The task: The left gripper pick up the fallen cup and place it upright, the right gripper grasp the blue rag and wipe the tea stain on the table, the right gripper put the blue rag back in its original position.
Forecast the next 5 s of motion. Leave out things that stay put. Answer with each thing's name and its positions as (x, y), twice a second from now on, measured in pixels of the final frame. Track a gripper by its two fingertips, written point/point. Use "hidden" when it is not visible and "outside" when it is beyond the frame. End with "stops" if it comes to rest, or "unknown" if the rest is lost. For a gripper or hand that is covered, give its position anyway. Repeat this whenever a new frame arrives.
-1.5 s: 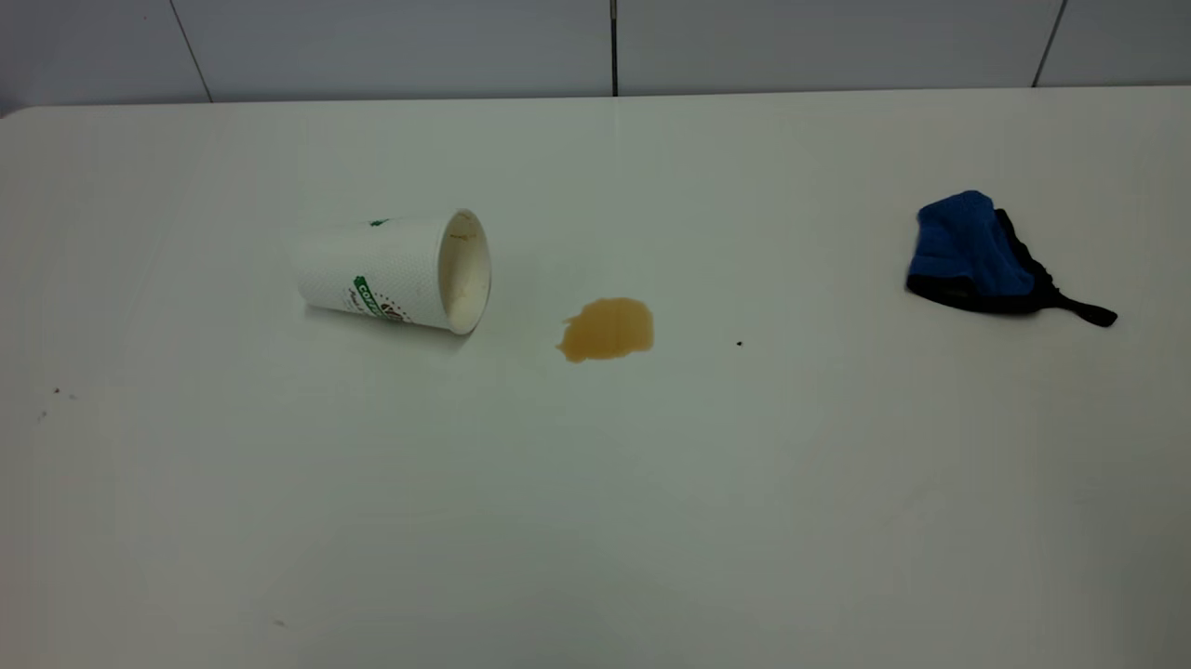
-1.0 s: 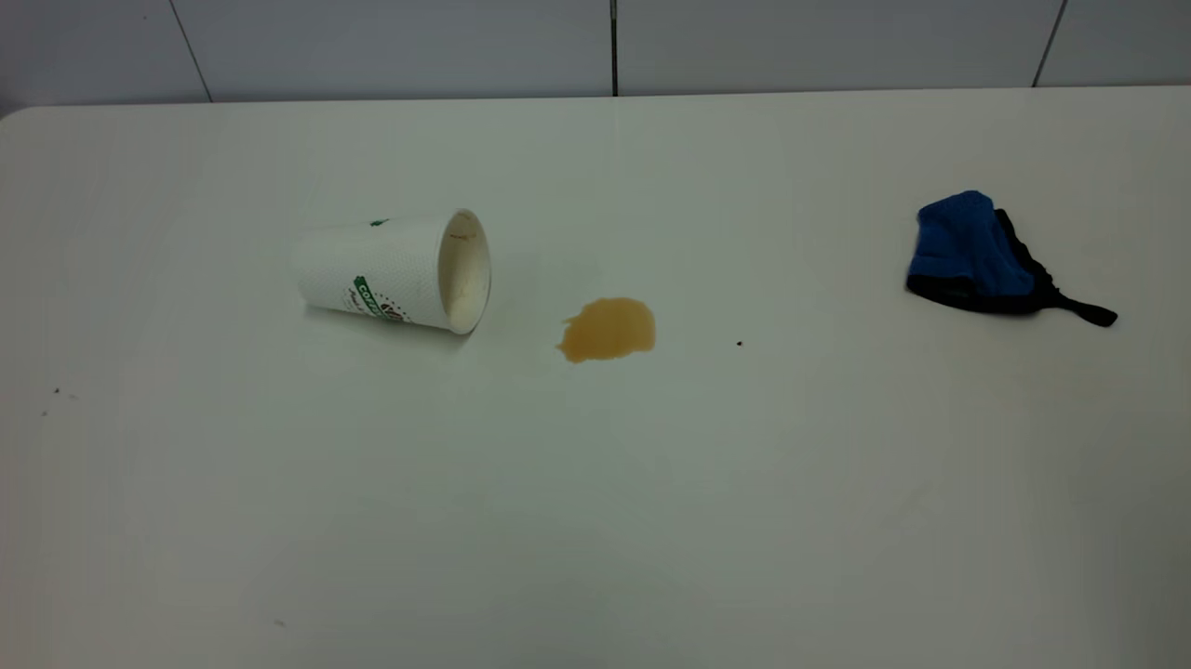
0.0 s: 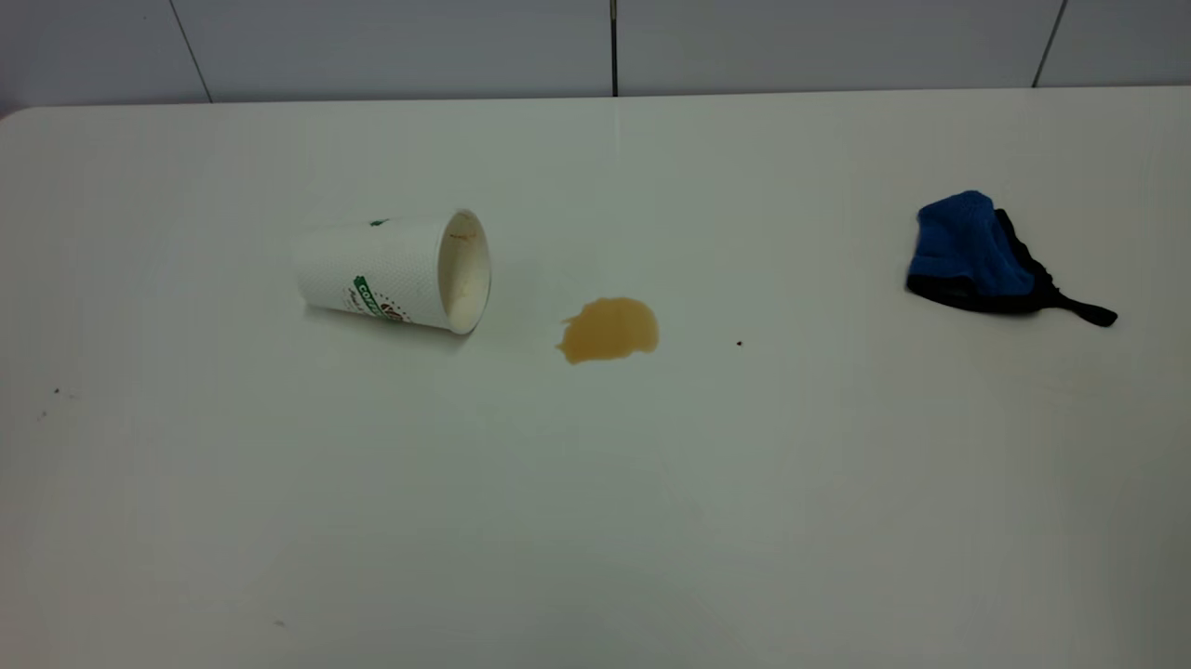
white paper cup: (394, 271) (394, 271) (394, 271) (394, 271) (394, 271) (388, 272) (370, 270) (371, 236) (424, 105) (393, 131) (407, 206)
robot's left gripper: outside outside outside outside/(371, 62) (432, 120)/(478, 185) (416, 183)/(461, 243) (364, 204)/(397, 239) (375, 168)/(377, 170) (367, 43)/(370, 44) (330, 67)/(332, 67) (353, 150)/(355, 150)

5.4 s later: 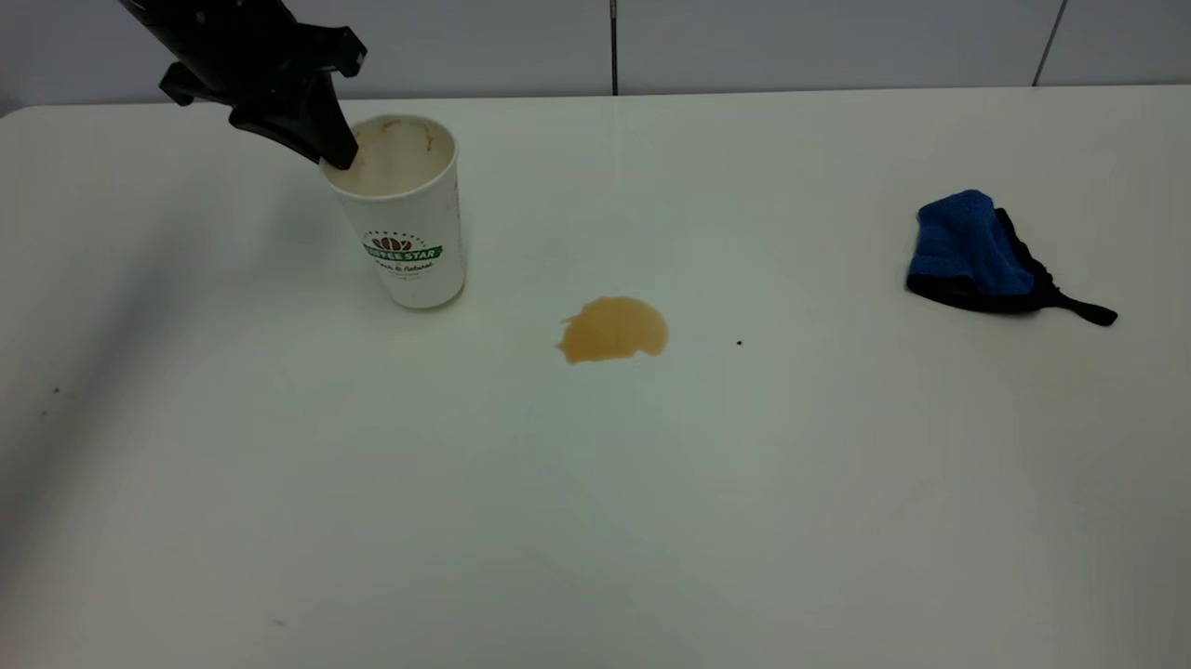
robot's left gripper: (344, 154)/(346, 154) (341, 172)/(353, 171) (317, 108)/(358, 104) outside outside outside stops

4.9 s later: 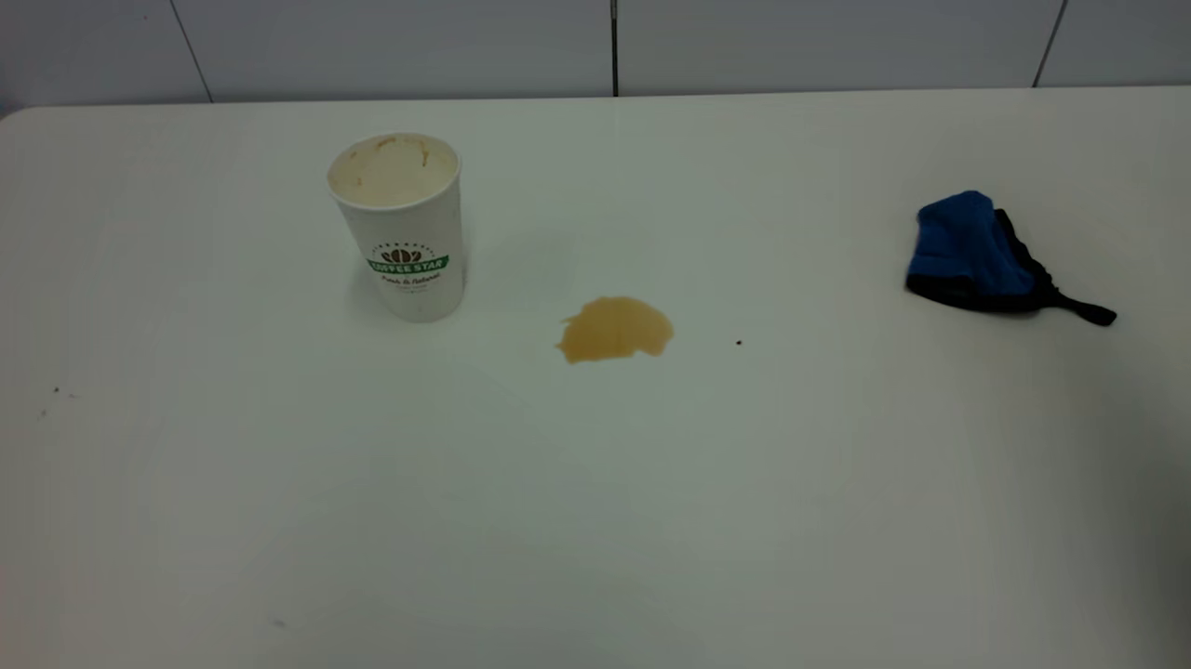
blue rag with black trim: (983, 260) (983, 260) (983, 260) (967, 261) (952, 262) (904, 272) (702, 334) (573, 351) (576, 343) (578, 335) (591, 298)
robot's right gripper: outside (1049, 31)/(1155, 29) (955, 155)/(1044, 153) (940, 212)/(1019, 203) (951, 251)/(998, 244) (897, 255)/(906, 255) (691, 312)/(699, 310) (556, 320)/(565, 317) (695, 265)/(704, 263) (601, 306)/(610, 303) (555, 254)/(564, 252)

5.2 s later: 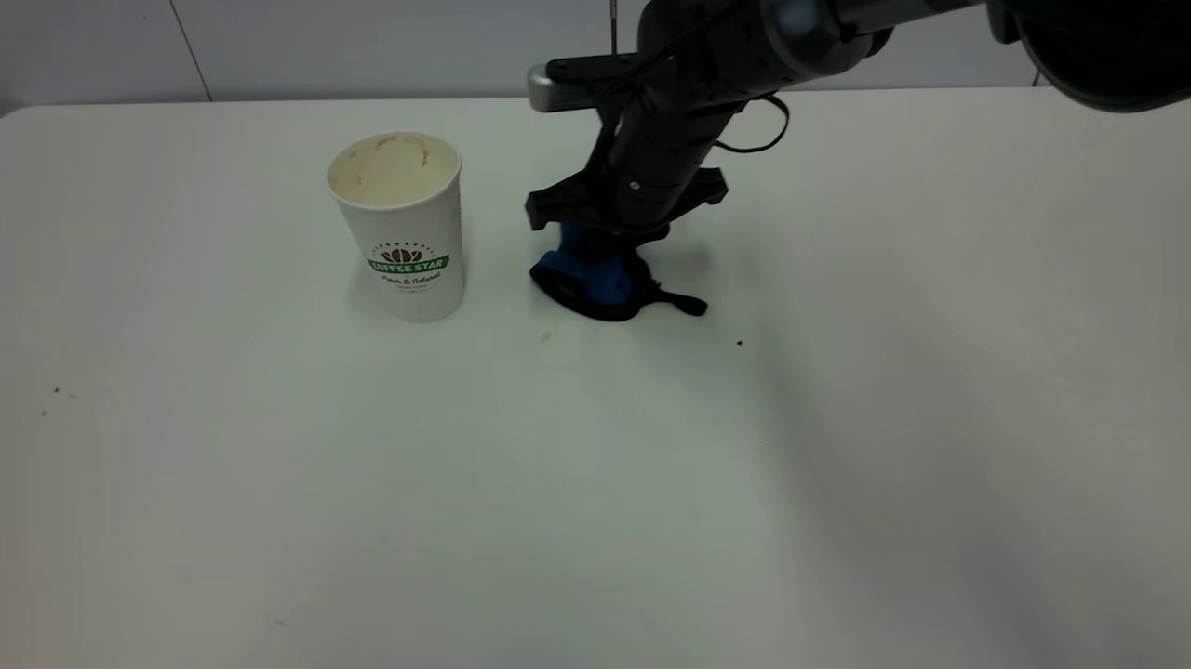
blue rag with black trim: (599, 277) (793, 266) (672, 310) (672, 294) (672, 277) (832, 255) (992, 232) (986, 266) stops
robot's right gripper: (593, 248)/(602, 246) (786, 245)/(795, 244) (667, 283)/(675, 280) (529, 318)/(539, 315) (652, 243)/(661, 240) (923, 206)/(932, 203) (985, 217)/(1001, 215) (952, 243)/(1035, 236) (1032, 2)/outside outside outside

